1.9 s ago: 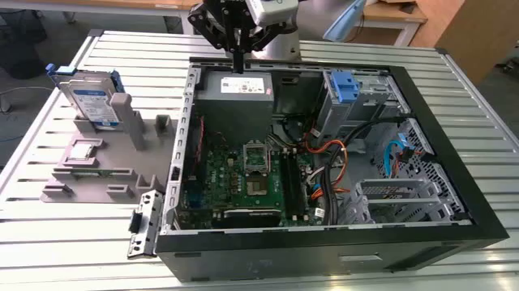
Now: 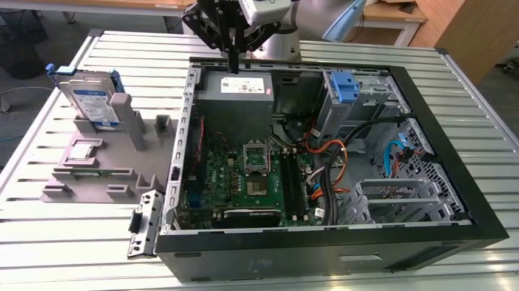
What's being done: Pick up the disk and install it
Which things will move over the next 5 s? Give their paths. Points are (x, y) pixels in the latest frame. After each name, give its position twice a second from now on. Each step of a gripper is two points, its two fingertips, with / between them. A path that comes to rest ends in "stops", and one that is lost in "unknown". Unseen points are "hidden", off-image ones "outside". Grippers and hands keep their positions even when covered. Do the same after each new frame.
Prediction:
robot gripper: (231, 72)/(236, 72) (230, 72)/(235, 72) (228, 72)/(233, 72) (226, 73)/(231, 73) (225, 73)/(230, 73) (224, 73)/(228, 73) (223, 73)/(227, 73) stops

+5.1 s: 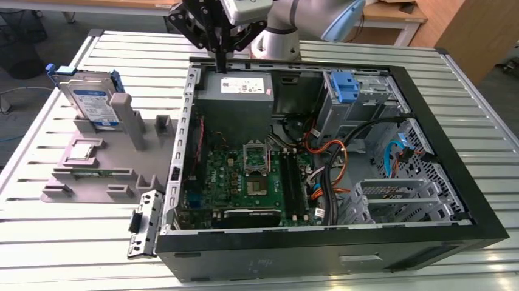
robot gripper: (219, 73)/(224, 73) (218, 73)/(223, 73) (217, 73)/(222, 73) (216, 73)/(221, 73) (215, 73)/(220, 73) (214, 73)/(219, 73) (212, 73)/(217, 73) (210, 73)/(215, 73) (208, 73)/(213, 73) stops

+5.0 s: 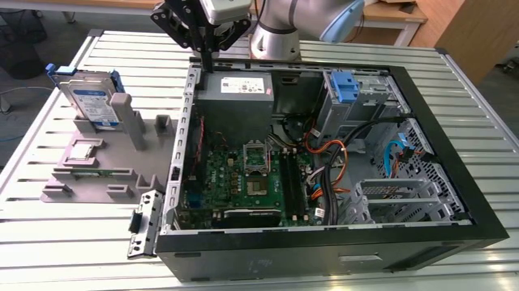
robot gripper: (205, 73)/(210, 73) (203, 73)/(208, 73) (202, 72)/(207, 72) (200, 72)/(205, 72) (199, 72)/(204, 72) (198, 72)/(203, 72) (197, 72)/(202, 72) (195, 72)/(200, 72) stops

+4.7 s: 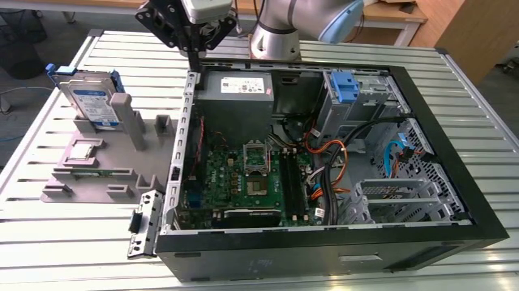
robot gripper: (193, 72)/(198, 72) (192, 72)/(197, 72) (191, 72)/(196, 72) (189, 72)/(194, 72) (187, 72)/(192, 72) (185, 72)/(190, 72) (180, 72)/(185, 72) (176, 72)/(180, 72) (171, 71)/(176, 71) (166, 71)/(171, 71) (165, 71)/(170, 71)

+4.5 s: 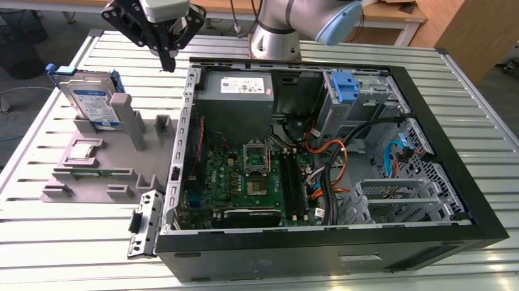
robot gripper: (166, 71)/(171, 71) (165, 71)/(170, 71) (164, 71)/(169, 71) (163, 71)/(168, 71) (162, 71)/(167, 71) (161, 71)/(166, 71) (159, 71)/(165, 71) (159, 71)/(164, 71) (158, 71)/(164, 71) (158, 71)/(164, 71) (154, 71)/(159, 71)

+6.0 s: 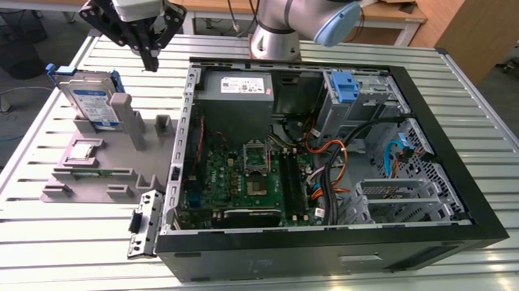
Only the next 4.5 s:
robot gripper: (149, 71)/(155, 71) (148, 71)/(153, 71) (145, 71)/(151, 71) (144, 71)/(149, 71) (143, 71)/(148, 71) (141, 71)/(146, 71) (140, 70)/(145, 71) (140, 70)/(145, 71) (139, 70)/(144, 71) (134, 70)/(139, 71)

